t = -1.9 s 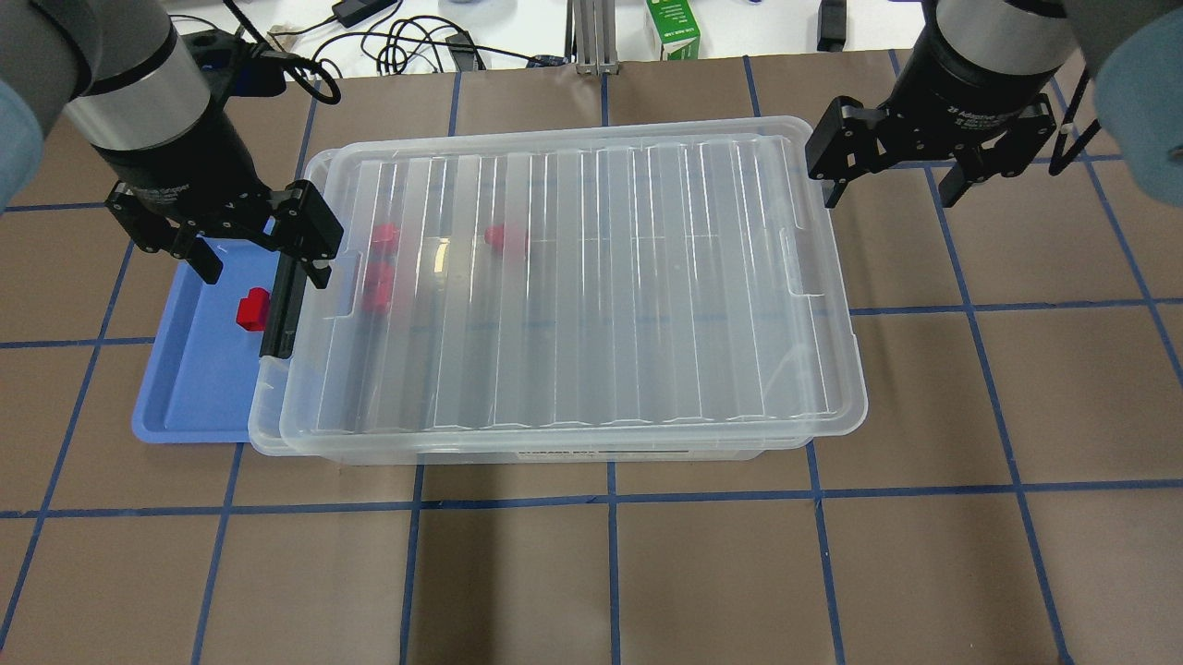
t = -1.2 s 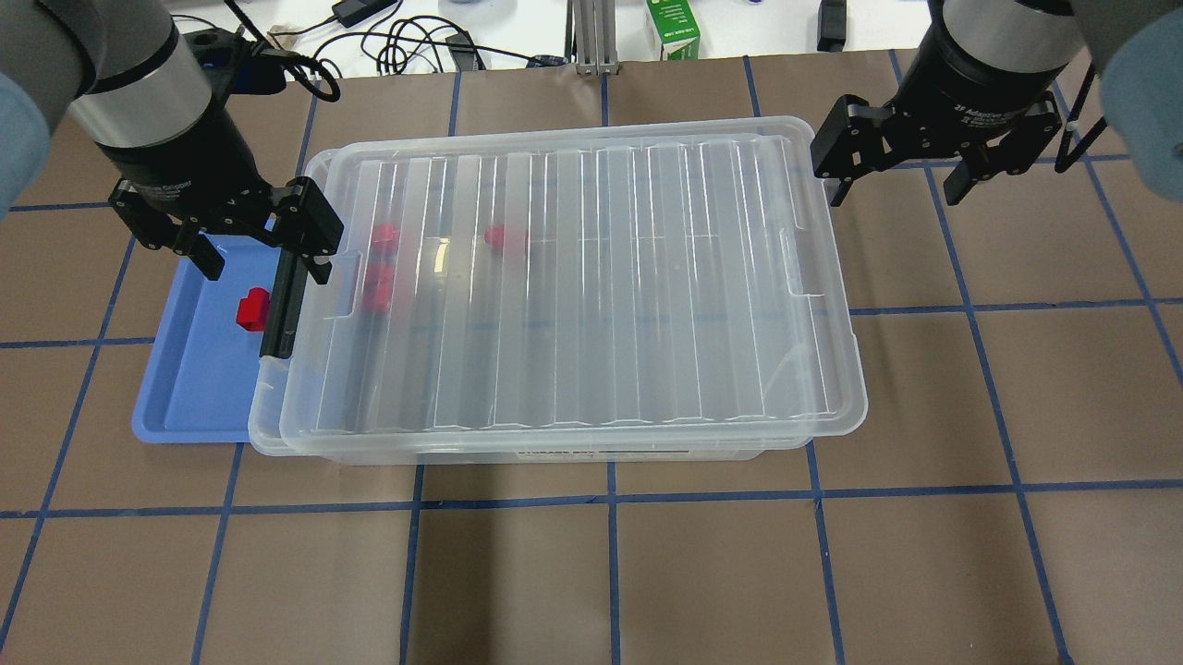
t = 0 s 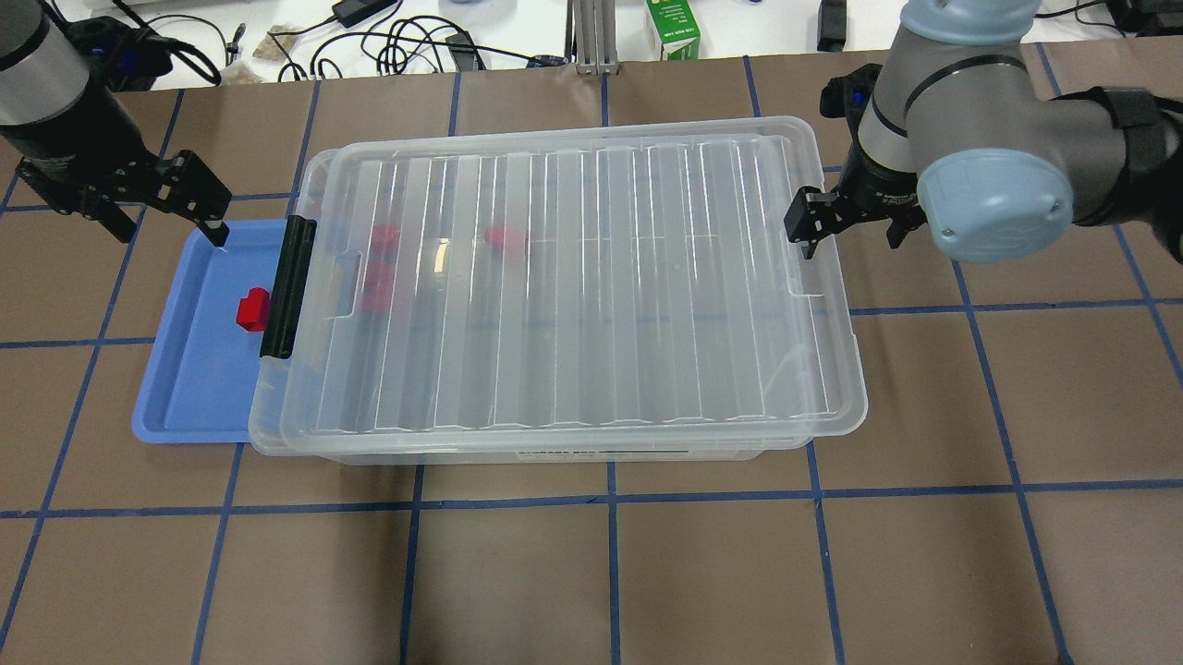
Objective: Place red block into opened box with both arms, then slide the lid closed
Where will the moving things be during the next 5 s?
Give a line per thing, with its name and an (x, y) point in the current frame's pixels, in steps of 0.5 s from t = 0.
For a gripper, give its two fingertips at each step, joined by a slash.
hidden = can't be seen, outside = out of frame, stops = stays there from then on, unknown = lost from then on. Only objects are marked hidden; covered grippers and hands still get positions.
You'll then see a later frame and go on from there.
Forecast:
clear plastic lid: (573, 284) (595, 284) (657, 280) (717, 277) (762, 278) (781, 279) stops
red block: (253, 310) (253, 310) (253, 310) (253, 310) (253, 310) (234, 288) (201, 250) (198, 211) (262, 201) (358, 256) (395, 292)
robot's left gripper: (134, 239)/(220, 243) (92, 254)/(169, 258) (129, 276)/(198, 276) (186, 303)/(249, 300) (211, 317)/(270, 314) (232, 323)/(265, 322) (212, 278)/(236, 278) (160, 214)/(187, 214) (260, 203)/(291, 202) (354, 273)/(383, 272) (394, 311)/(420, 311)
robot's right gripper: (810, 249)/(889, 241) (837, 250)/(916, 236) (901, 246)/(982, 230) (971, 248)/(1054, 228) (1024, 254)/(1109, 232) (1030, 252)/(1114, 230) (1035, 242)/(1121, 220) (1066, 193)/(1165, 170) (1100, 173)/outside (999, 169)/(1106, 151) (896, 177)/(1000, 168)

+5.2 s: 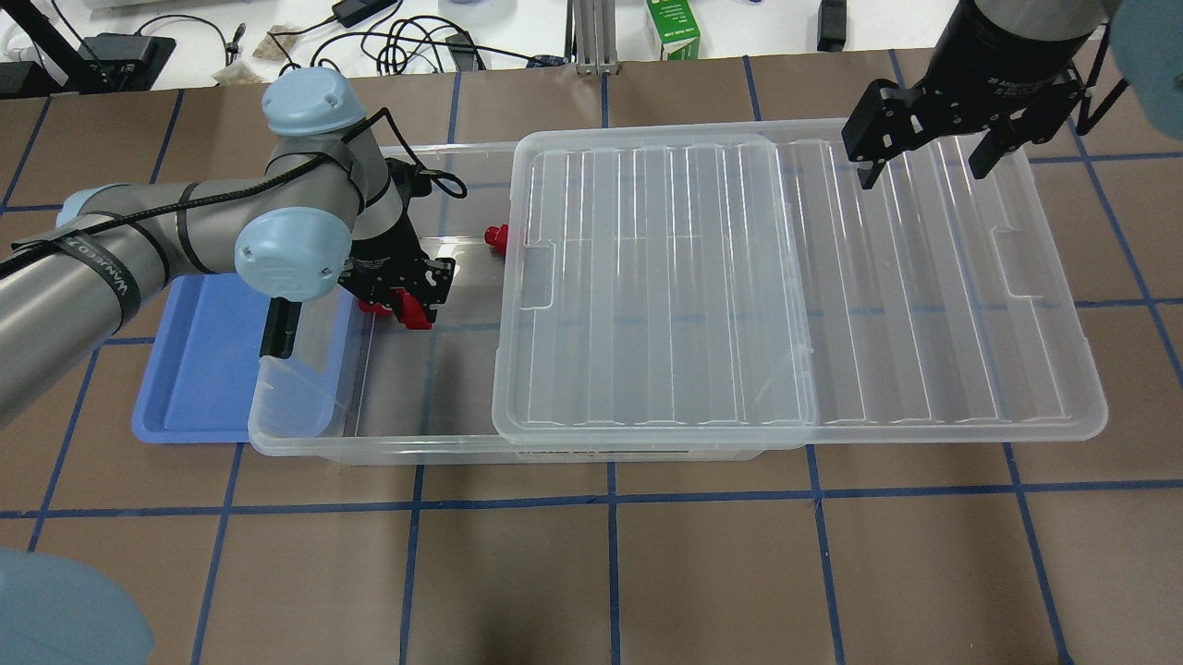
clear plastic lid: (782, 279) (782, 279) (782, 279) (782, 279) (782, 279) (782, 279) (782, 279) (780, 279) (766, 277) (697, 279) (640, 282)
red block: (412, 308) (421, 319) (429, 327) stops
robot's left gripper: (405, 320)/(430, 320) (413, 331)/(438, 331) (415, 337)/(441, 337) (391, 329)/(452, 329) (377, 301)/(445, 300) (334, 262)/(414, 261) (291, 258)/(383, 258) (271, 278)/(366, 277) (246, 287)/(342, 283) stops
robot's right gripper: (869, 179)/(971, 171) (861, 177)/(964, 171) (861, 176)/(964, 170) (865, 174)/(968, 167) (918, 163)/(1021, 155) (1065, 175)/(1164, 161) (1118, 250)/outside (1087, 291)/(1168, 282) (1054, 288)/(1134, 282) (980, 275)/(1060, 269) (918, 268)/(999, 263)

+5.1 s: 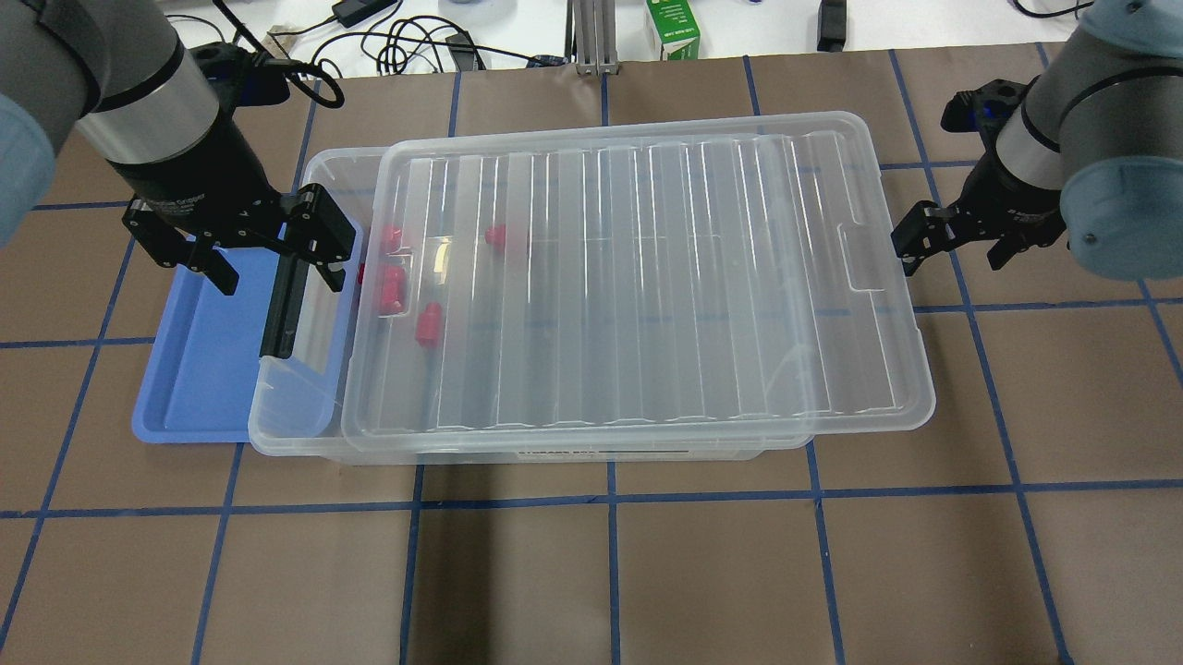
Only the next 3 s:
clear plastic lid: (630, 283) (585, 284) (574, 284) stops
robot's right gripper: (908, 267)/(989, 262) (862, 268)/(942, 262) (840, 265)/(919, 257) (859, 217)/(944, 208) (880, 174)/(981, 166) (871, 172)/(975, 163) (870, 175)/(973, 166)

